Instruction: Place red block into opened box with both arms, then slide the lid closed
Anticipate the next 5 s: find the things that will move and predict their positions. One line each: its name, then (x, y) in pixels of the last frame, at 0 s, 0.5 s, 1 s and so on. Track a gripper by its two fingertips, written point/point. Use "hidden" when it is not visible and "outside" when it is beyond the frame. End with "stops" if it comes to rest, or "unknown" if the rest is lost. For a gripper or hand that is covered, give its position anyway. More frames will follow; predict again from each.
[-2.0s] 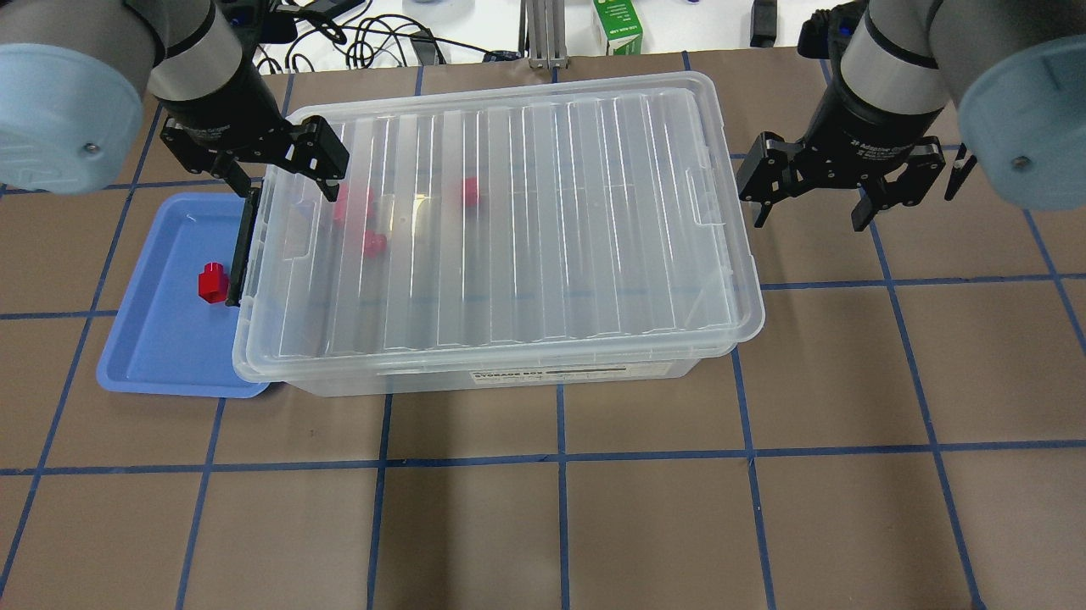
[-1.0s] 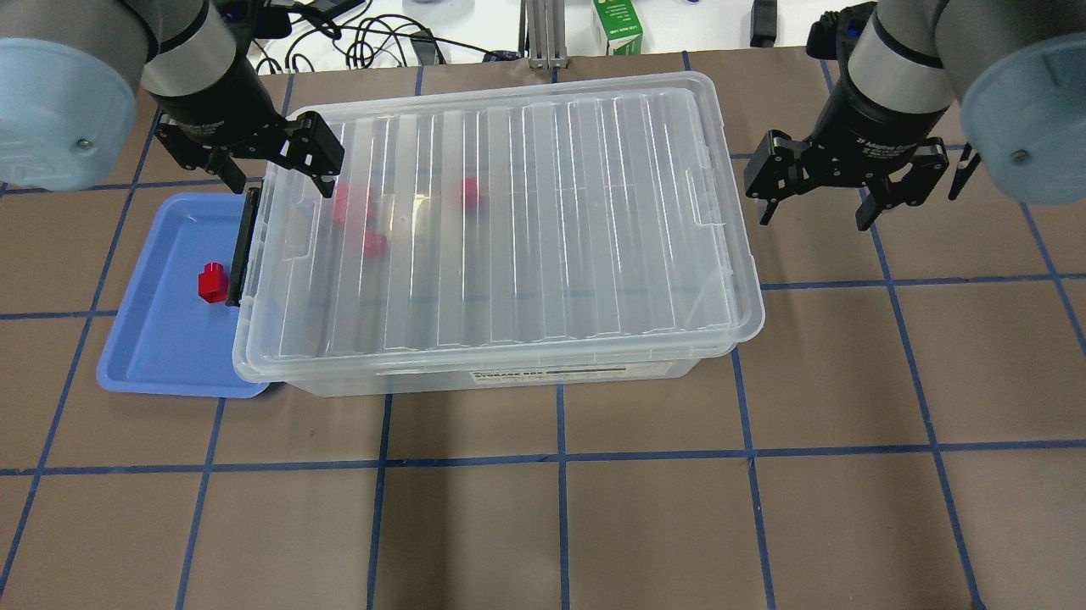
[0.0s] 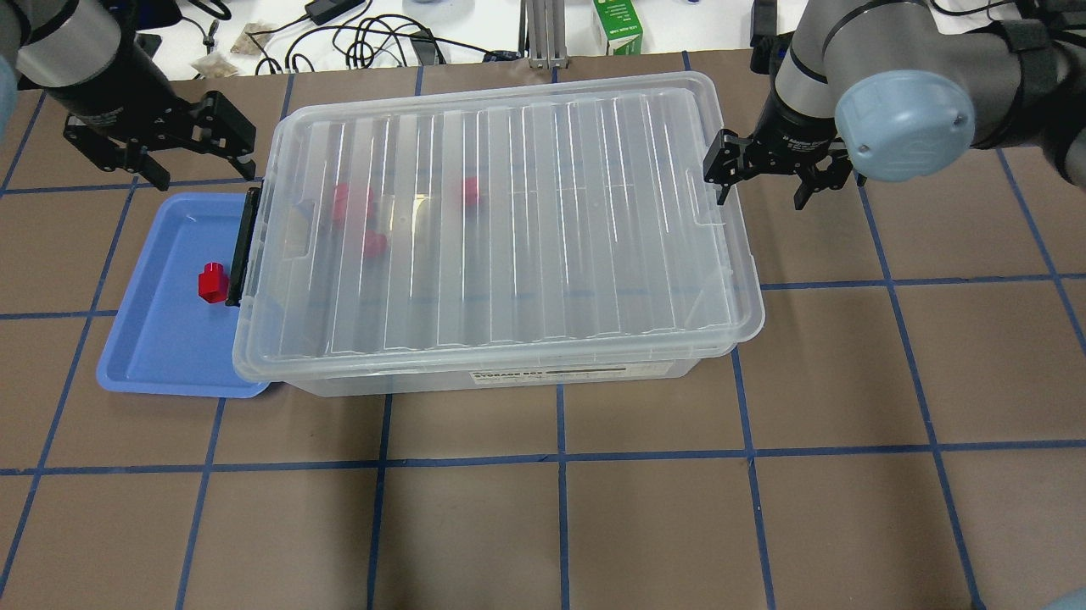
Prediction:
clear plastic lid: (499, 222) (511, 219) (524, 216) (558, 212) (581, 207) (596, 207) (604, 208) (613, 209) (626, 211) (639, 212) (650, 212)
red block: (212, 283) (212, 283) (212, 283) (212, 283) (212, 283) (212, 283) (212, 283) (212, 283) (212, 282) (206, 280) (177, 260)
robot's left gripper: (174, 186)/(253, 176) (94, 213)/(168, 199) (95, 230)/(159, 220) (138, 246)/(195, 237) (166, 272)/(220, 263) (189, 292)/(240, 282) (188, 289)/(239, 278) (200, 281)/(247, 273) (204, 282)/(235, 277) (197, 277)/(218, 274) (154, 245)/(177, 241)
robot's right gripper: (724, 200)/(796, 205) (721, 205)/(790, 209) (727, 198)/(796, 202) (771, 187)/(841, 189) (803, 182)/(872, 182) (823, 186)/(894, 183) (832, 202)/(906, 198) (840, 206)/(914, 200) (859, 209)/(931, 199) (864, 211)/(933, 195) (879, 212)/(945, 192)

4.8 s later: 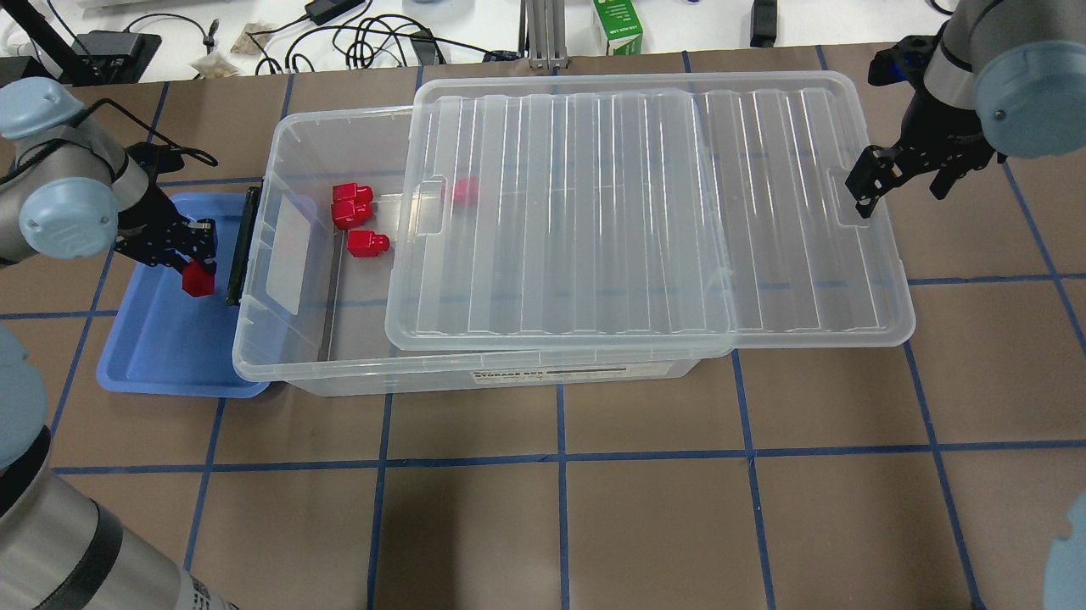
clear plastic lid: (641, 212) (662, 213) (670, 213) (676, 213) stops
red block: (197, 276) (152, 239) (214, 230) (286, 224) (348, 223) (359, 250) (370, 277) (377, 291) stops
robot's left gripper: (172, 260)/(194, 257) (144, 236)/(168, 232) (193, 212)/(217, 206) (270, 202)/(294, 195) (343, 222)/(366, 217) (367, 267)/(388, 262) (365, 285)/(387, 281) (334, 259)/(392, 248) (288, 194)/(357, 181) (257, 172)/(336, 163) (282, 177)/(361, 172)
robot's right gripper: (871, 212)/(938, 193) (885, 212)/(950, 190) (888, 212)/(950, 187) (899, 212)/(958, 185) (902, 213)/(961, 186) (903, 211)/(962, 183) (901, 209)/(960, 182) (903, 203)/(966, 176) (916, 178)/(983, 152) (938, 167)/(1007, 149) (931, 176)/(998, 162)

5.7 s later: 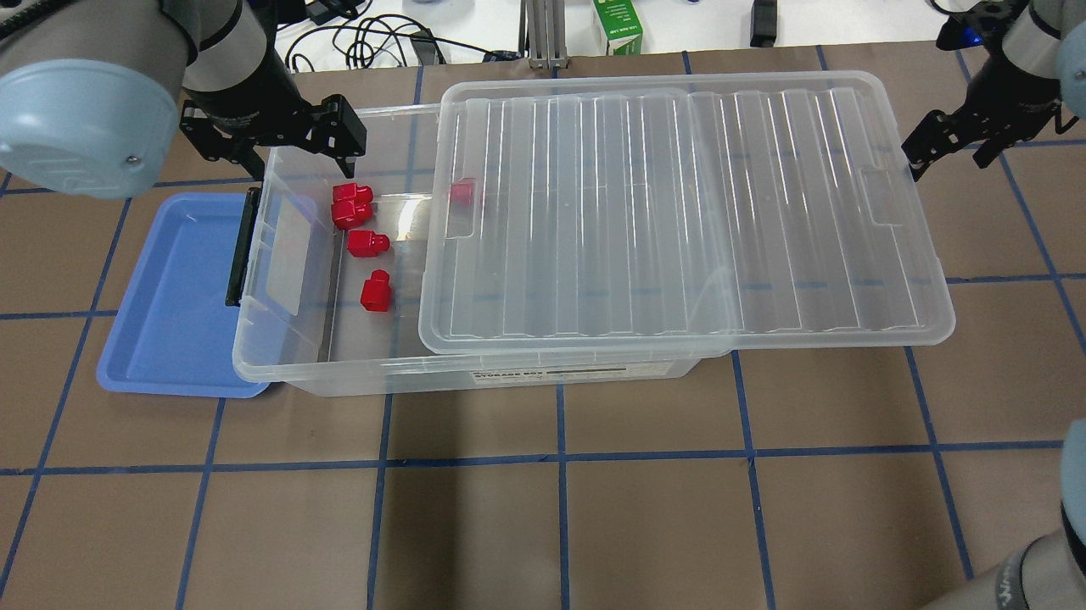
clear plastic lid: (677, 212) (667, 211) (660, 211) (649, 212) (641, 213) (633, 215) (622, 218) (612, 219) (605, 220) (572, 222) (542, 224)
robot's right gripper: (913, 175)/(978, 162) (902, 172)/(965, 159) (889, 172)/(951, 159) (881, 175)/(942, 160) (878, 175)/(938, 160) (861, 175)/(920, 160) (847, 180)/(905, 164) (845, 169)/(904, 152) (842, 168)/(900, 151) (819, 175)/(879, 159) (780, 177)/(843, 164)

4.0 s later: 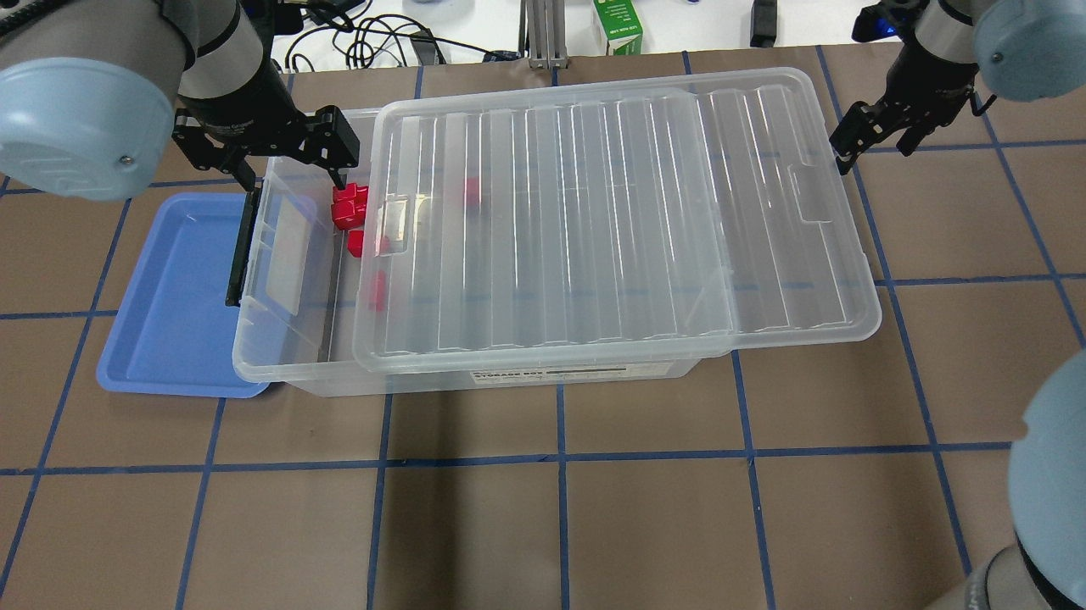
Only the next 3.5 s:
clear plastic lid: (608, 220) (575, 222) (543, 224) (526, 224) (522, 224) stops
robot's right gripper: (843, 167)/(902, 150) (821, 175)/(881, 159) (782, 177)/(845, 164) (765, 179)/(828, 167) (769, 164)/(837, 152) (773, 155)/(856, 153) (732, 166)/(819, 166) (743, 161)/(833, 162)

